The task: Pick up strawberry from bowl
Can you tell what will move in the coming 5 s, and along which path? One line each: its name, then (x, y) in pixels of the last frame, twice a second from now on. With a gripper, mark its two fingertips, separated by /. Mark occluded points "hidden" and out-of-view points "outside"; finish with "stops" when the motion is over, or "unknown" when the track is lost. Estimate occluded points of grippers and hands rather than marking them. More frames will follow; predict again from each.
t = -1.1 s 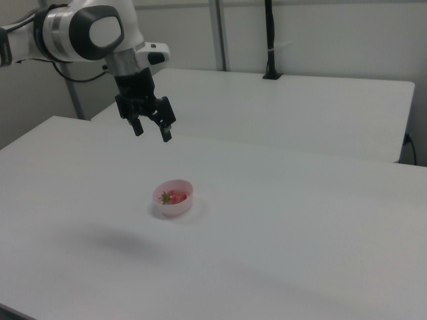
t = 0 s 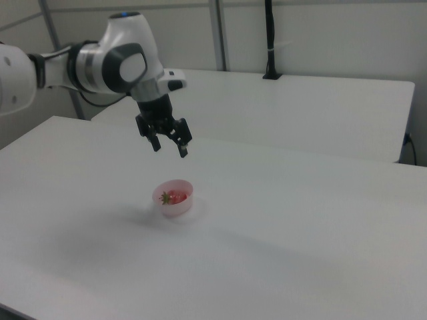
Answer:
red strawberry: (173, 198) (173, 198) (173, 198) (173, 198) (173, 199) (173, 200) (172, 200) (174, 188) (176, 176) (186, 167) (220, 167)
gripper: (184, 156)/(160, 151) (185, 178)/(163, 175) (182, 198)/(164, 196) (182, 203)/(169, 202) (184, 179)/(170, 177) (186, 190)/(165, 187) (184, 202)/(163, 199) (181, 205)/(170, 204) (180, 193)/(169, 191) (198, 178)/(190, 176) (252, 214)/(241, 212)

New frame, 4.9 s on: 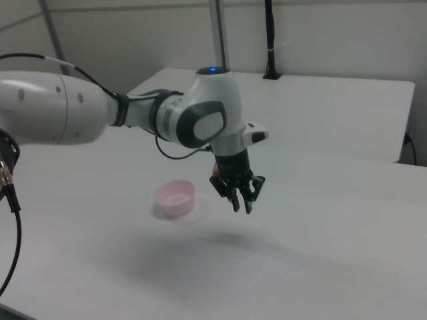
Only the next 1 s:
gripper: (249, 212)/(238, 210) (254, 213)/(235, 211) (248, 186)/(222, 183)

